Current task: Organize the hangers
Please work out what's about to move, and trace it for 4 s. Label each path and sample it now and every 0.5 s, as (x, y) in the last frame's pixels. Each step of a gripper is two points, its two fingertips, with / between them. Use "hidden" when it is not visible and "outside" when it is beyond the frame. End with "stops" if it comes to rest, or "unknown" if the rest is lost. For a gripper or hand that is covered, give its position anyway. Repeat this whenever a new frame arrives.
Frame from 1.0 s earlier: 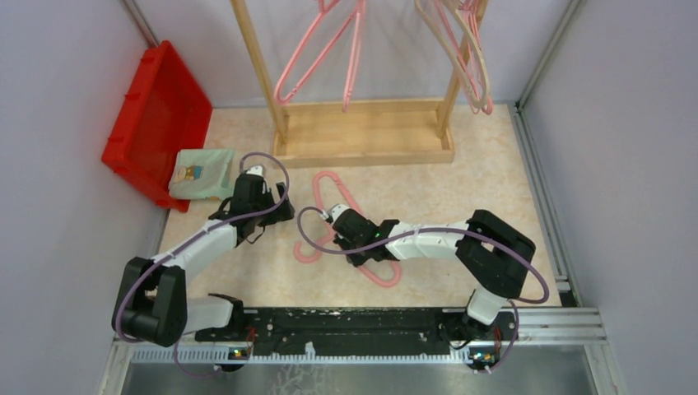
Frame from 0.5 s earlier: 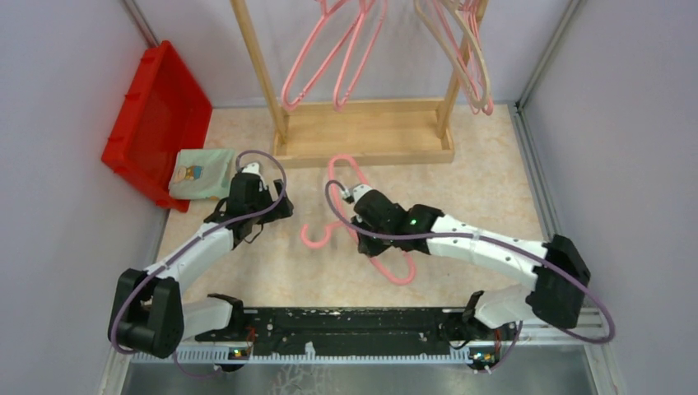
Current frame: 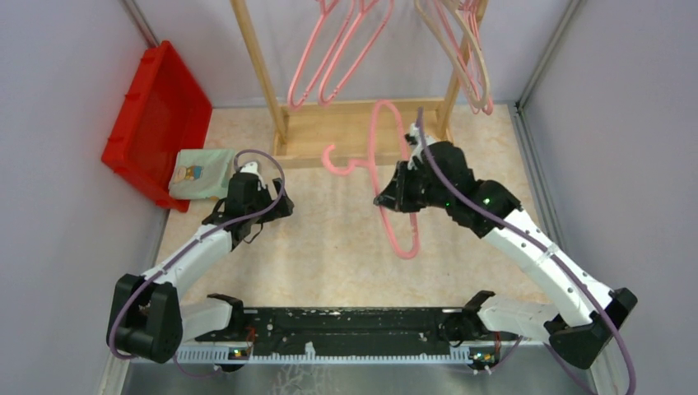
pink plastic hanger: (385, 177) (384, 152) (384, 115) (385, 79) (384, 46) (383, 48) (382, 50) (387, 51) (393, 51)
robot's right gripper: (379, 199)/(380, 199) (380, 170)/(381, 170) (375, 111)/(376, 112) (381, 58)/(382, 59) (381, 40)/(381, 41) (384, 45)/(384, 46) (391, 54)/(401, 78) (396, 144)/(426, 145) (399, 187)/(430, 184)

